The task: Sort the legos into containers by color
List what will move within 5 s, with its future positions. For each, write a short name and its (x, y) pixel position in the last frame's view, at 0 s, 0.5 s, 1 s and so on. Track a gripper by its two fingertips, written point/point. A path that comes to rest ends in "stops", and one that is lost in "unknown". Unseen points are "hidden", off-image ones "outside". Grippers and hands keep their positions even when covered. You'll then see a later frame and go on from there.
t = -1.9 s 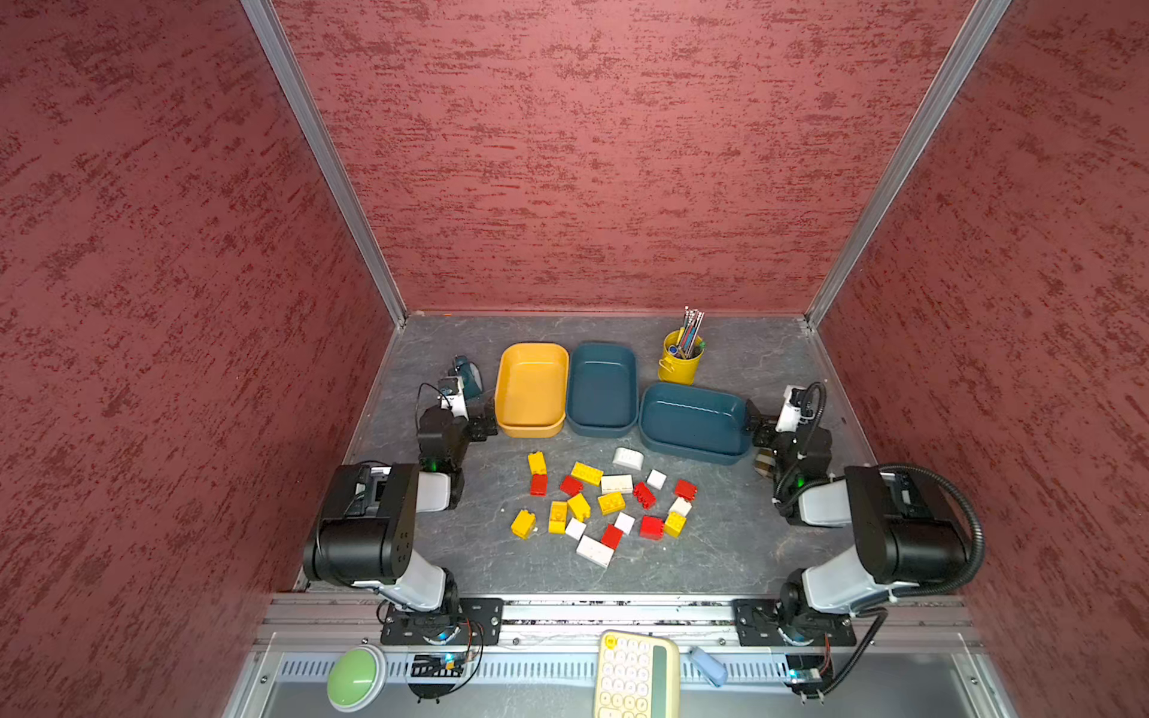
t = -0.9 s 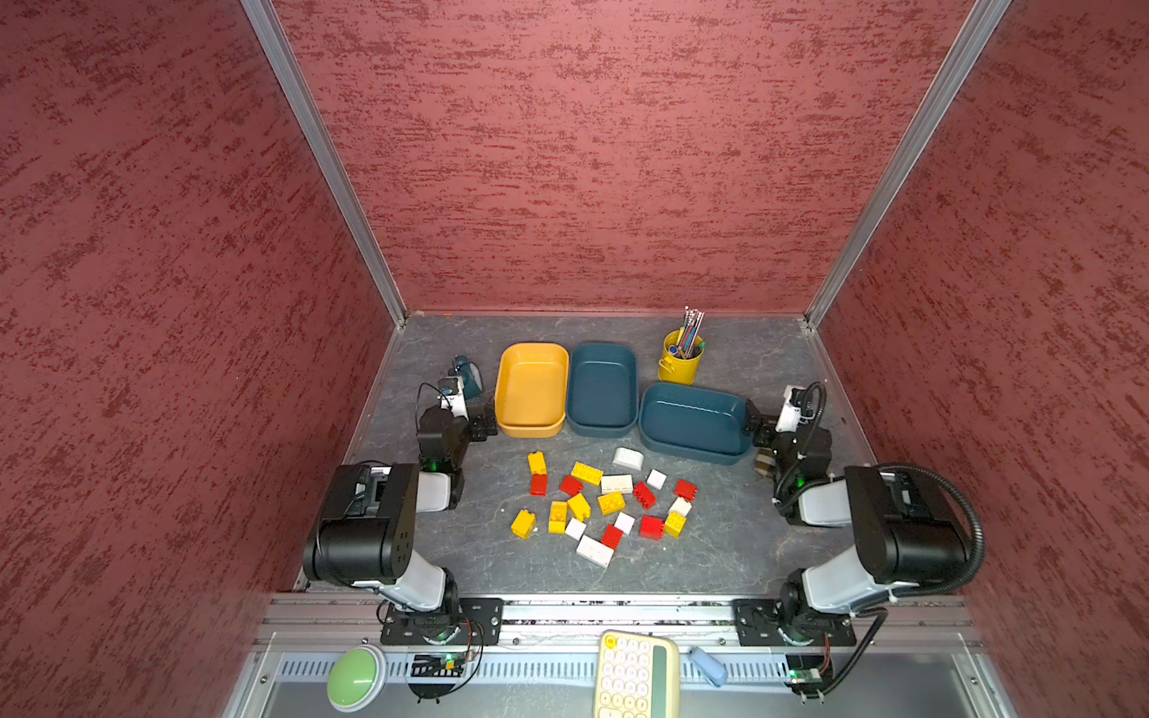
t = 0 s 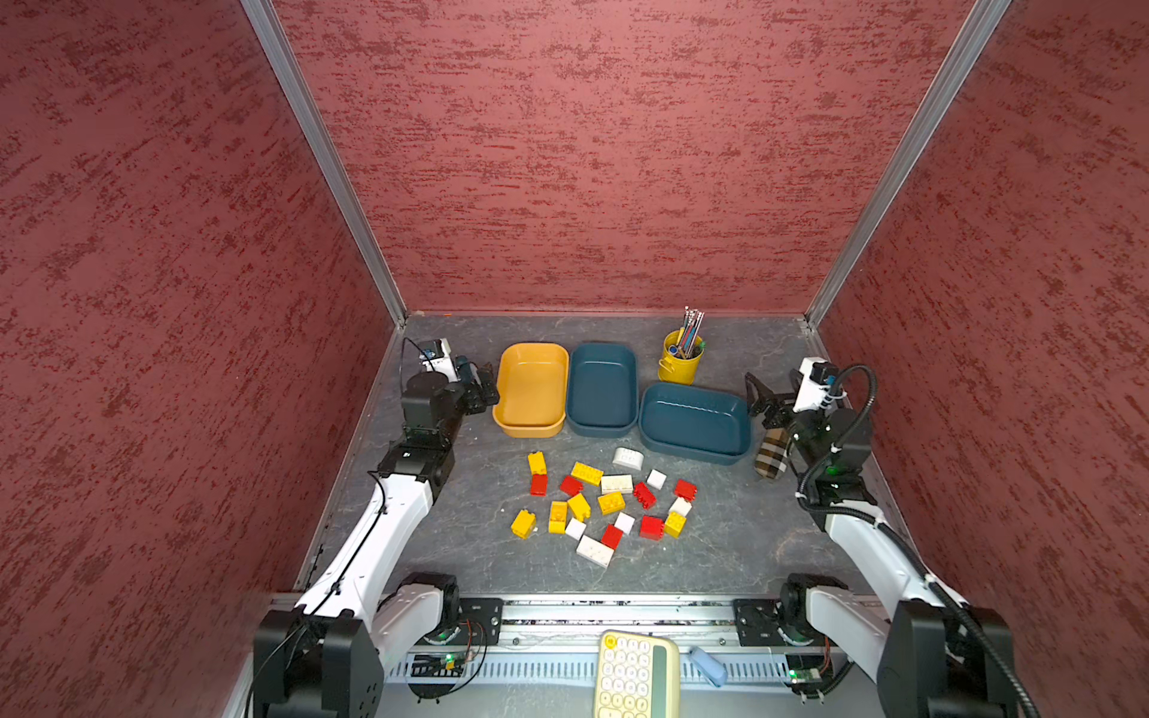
red lego brick: (539, 485) (539, 485) hidden hidden hidden hidden hidden hidden hidden (526, 379) (526, 379)
robot's left gripper: (445, 375)/(490, 366) (486, 443)/(528, 430) (515, 488)/(552, 486) (525, 489)/(549, 491) (527, 486)/(542, 488) (514, 423)/(529, 422) (518, 375)/(532, 375) (508, 377)/(538, 378) (519, 442)/(555, 442) (521, 465)/(550, 465) (532, 460)/(546, 460)
robot's right gripper: (748, 374)/(789, 371) (697, 405)/(728, 393) (674, 435)/(701, 420) (668, 442)/(696, 426) (666, 447)/(692, 430) (659, 439)/(681, 422) stops

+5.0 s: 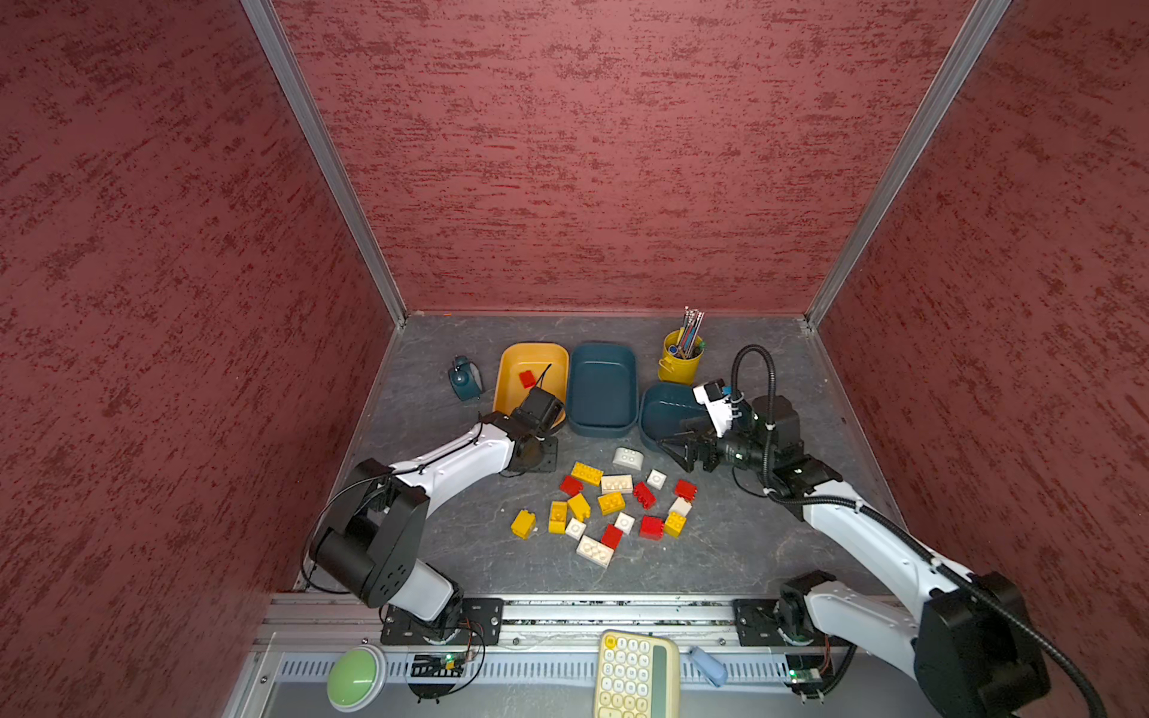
stepped yellow lego brick: (522, 524) (522, 524) (522, 524) (522, 524) (522, 524) hidden hidden hidden hidden (589, 390) hidden
robot's left gripper: (532, 460)/(546, 460) (576, 387)/(590, 388) (583, 363)/(603, 365) (555, 389)/(591, 393) (511, 497)/(554, 501) (501, 530)/(536, 533) (516, 522)/(532, 523) (562, 435)/(577, 435) (589, 385)/(602, 386) (574, 386)/(605, 390) (563, 441)/(601, 441)
robot's right gripper: (656, 441)/(679, 425) (656, 439)/(678, 422) (655, 434)/(679, 417) (654, 436)/(676, 418) (650, 447)/(669, 429) (639, 468)/(655, 444) (638, 474)/(654, 451) (645, 454)/(665, 436) (656, 438)/(677, 424) stops

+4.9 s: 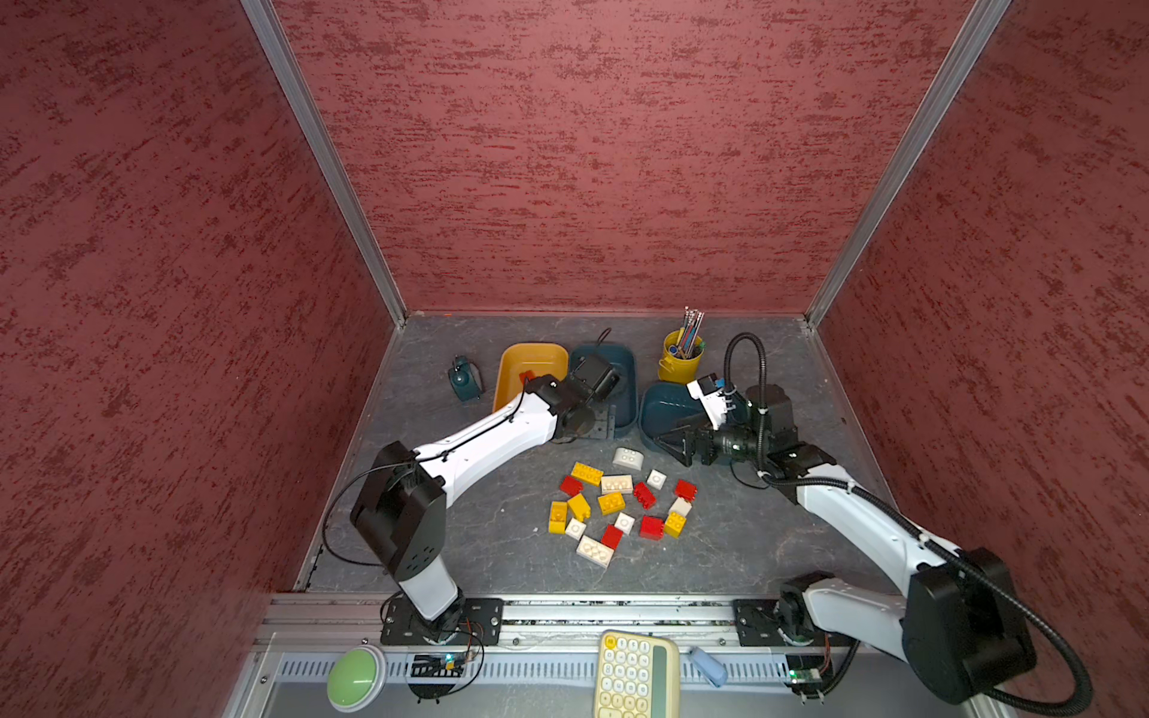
red lego brick: (571, 485) hidden hidden hidden hidden hidden hidden hidden (519, 397) stops
robot's left gripper: (569, 422)/(606, 425) (555, 488)/(587, 474) (558, 496)/(583, 482) (557, 495)/(576, 484) (552, 493)/(566, 488) (540, 474)/(554, 470) (522, 400)/(536, 398) (512, 392)/(531, 393) (523, 423)/(556, 424) (538, 513)/(572, 514) (543, 523)/(570, 522)

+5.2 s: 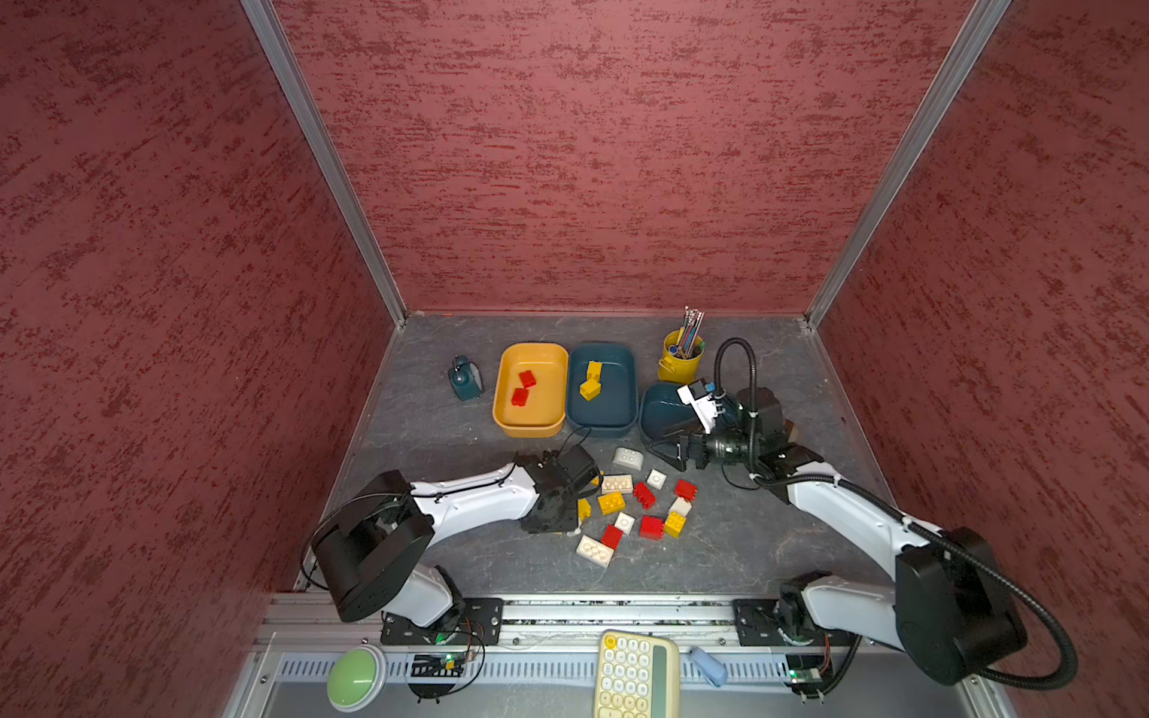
yellow lego brick: hidden (553, 517) hidden (591, 403) (596, 411) hidden (596, 411) (596, 411) hidden (596, 411) (596, 411)
robot's left gripper: (545, 523)/(566, 522) (546, 504)/(561, 503) (571, 407)/(585, 408) (583, 396)/(600, 397) (575, 404)/(605, 408) (566, 470)/(600, 462) (579, 482)/(604, 461) (581, 484)/(596, 469) (575, 483)/(586, 475) (583, 415)/(597, 412) (604, 379)/(616, 379)
robot's right gripper: (645, 446)/(661, 433) (645, 446)/(662, 432) (643, 435)/(662, 422) (644, 423)/(664, 410) (646, 424)/(666, 412) (647, 434)/(666, 421) (649, 440)/(667, 427) (649, 442)/(668, 429) (649, 443)/(668, 430) (649, 440)/(669, 428) (652, 434)/(674, 422)

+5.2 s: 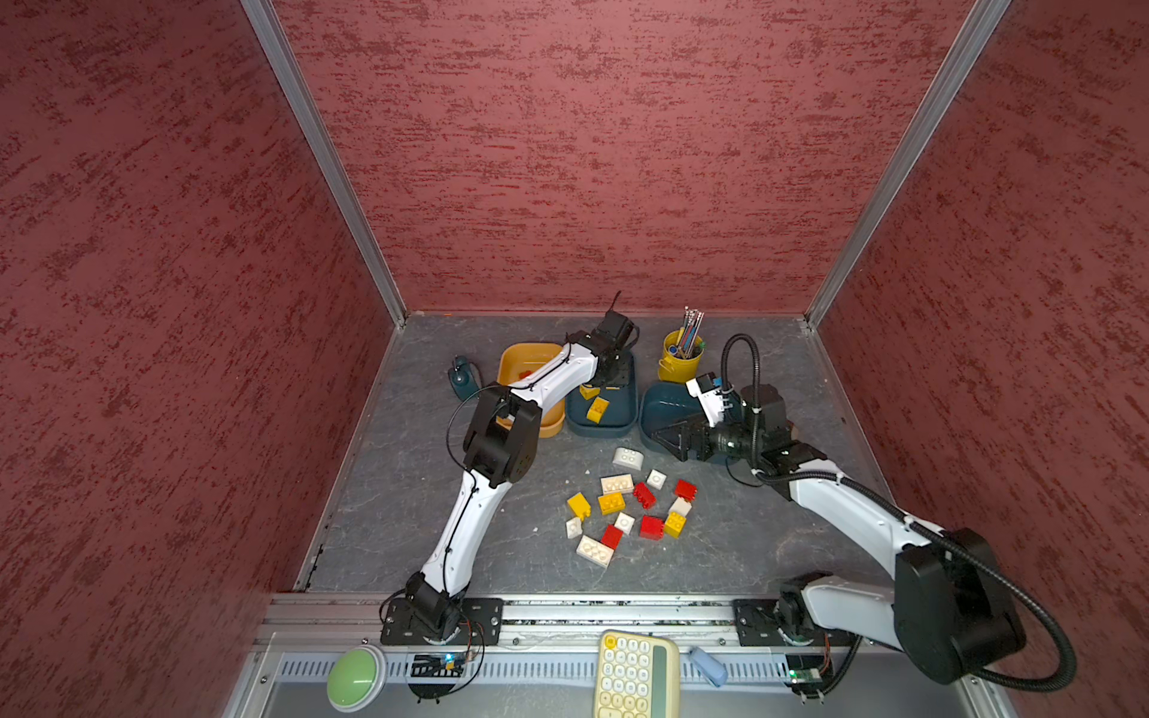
yellow lego brick: (580, 506) (580, 506) (580, 506) (580, 506) hidden hidden hidden (583, 416) hidden (583, 416) (583, 416)
robot's left gripper: (607, 377)/(619, 377) (599, 393)/(631, 394) (576, 477)/(612, 473) (566, 509)/(594, 498) (569, 512)/(583, 507) (579, 452)/(594, 449) (578, 394)/(593, 393) (570, 400)/(597, 402) (573, 445)/(608, 447) (558, 523)/(592, 517) (567, 530)/(590, 523)

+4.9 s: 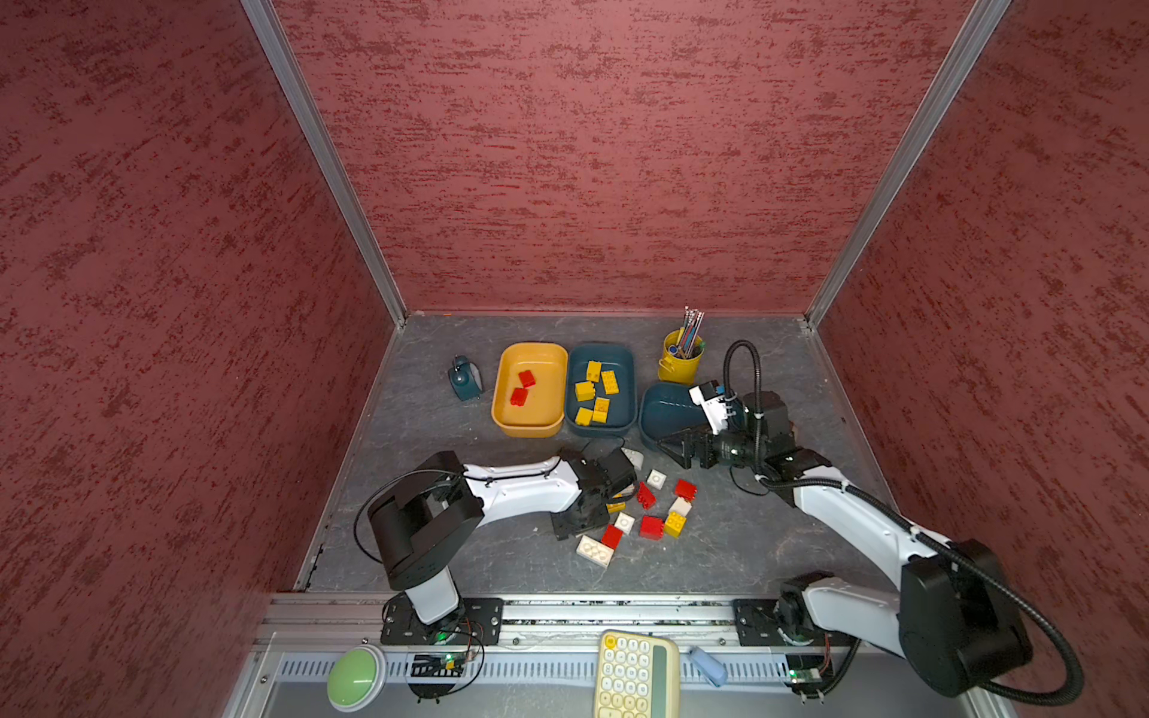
robot's left gripper: (566, 529)/(591, 522) (578, 516)/(593, 513) (620, 410)/(635, 409) (662, 400)/(676, 401) (643, 405)/(673, 412) (598, 476)/(634, 485) (573, 537)/(608, 517) (575, 564)/(600, 533) (595, 558)/(607, 539) (586, 559)/(595, 545) (567, 556)/(582, 541)
robot's right gripper: (657, 442)/(679, 432) (666, 437)/(690, 428) (693, 418)/(720, 415) (707, 412)/(736, 411) (705, 415)/(732, 413) (691, 423)/(713, 420) (684, 429)/(704, 424) (678, 437)/(696, 432) (680, 459)/(697, 455) (680, 469)/(696, 467) (679, 470)/(695, 469)

